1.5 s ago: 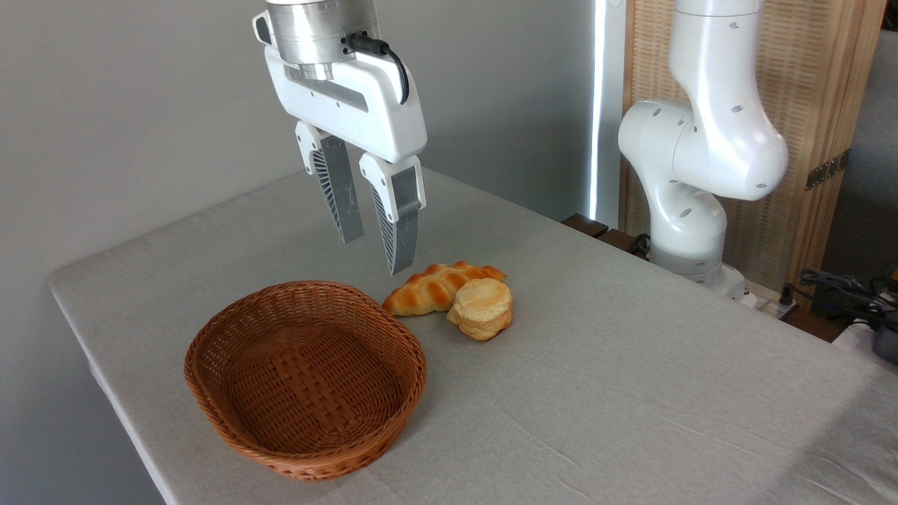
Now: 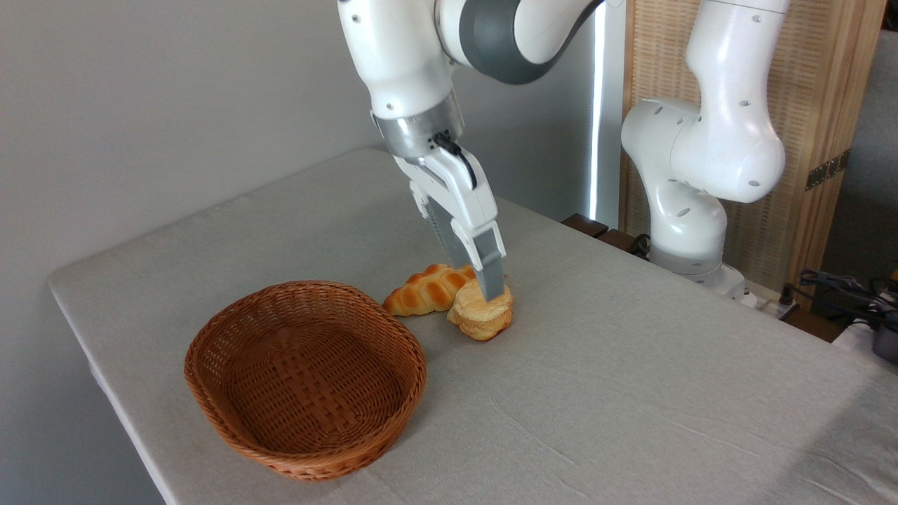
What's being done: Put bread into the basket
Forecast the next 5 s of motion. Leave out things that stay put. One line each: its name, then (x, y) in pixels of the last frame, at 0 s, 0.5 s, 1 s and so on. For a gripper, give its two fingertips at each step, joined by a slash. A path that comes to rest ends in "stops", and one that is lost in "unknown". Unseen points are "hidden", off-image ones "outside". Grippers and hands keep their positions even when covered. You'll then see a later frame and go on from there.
round bread roll: (481, 309) (481, 309) (483, 309) (483, 311) (468, 303) (454, 294) (428, 298) (385, 319) (342, 341) (322, 371) (298, 322)
robot gripper: (462, 265)/(495, 297) (471, 290)/(505, 321) (473, 296)/(505, 327) (484, 313)/(492, 323) (468, 300)/(475, 309) (452, 288)/(458, 295) (425, 289)/(431, 295) (383, 309)/(388, 316) (341, 328)/(345, 337) (325, 325)/(339, 346) (321, 322)/(337, 347)

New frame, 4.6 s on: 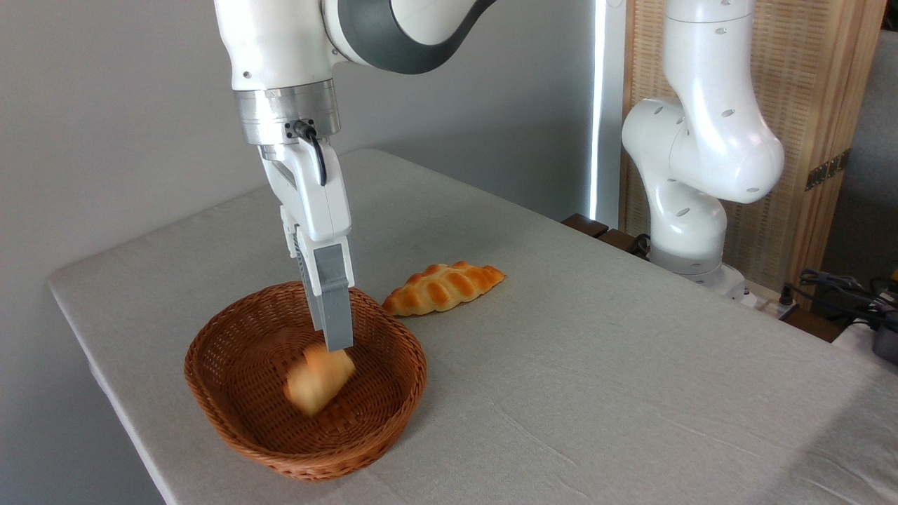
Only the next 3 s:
round bread roll: (319, 377) (293, 309) stops
robot gripper: (323, 323)/(340, 348) (320, 321)/(337, 346) (321, 278)/(354, 309) (321, 236)/(372, 271) (334, 226)/(383, 260) (342, 233)/(391, 265) (347, 237)/(396, 267)

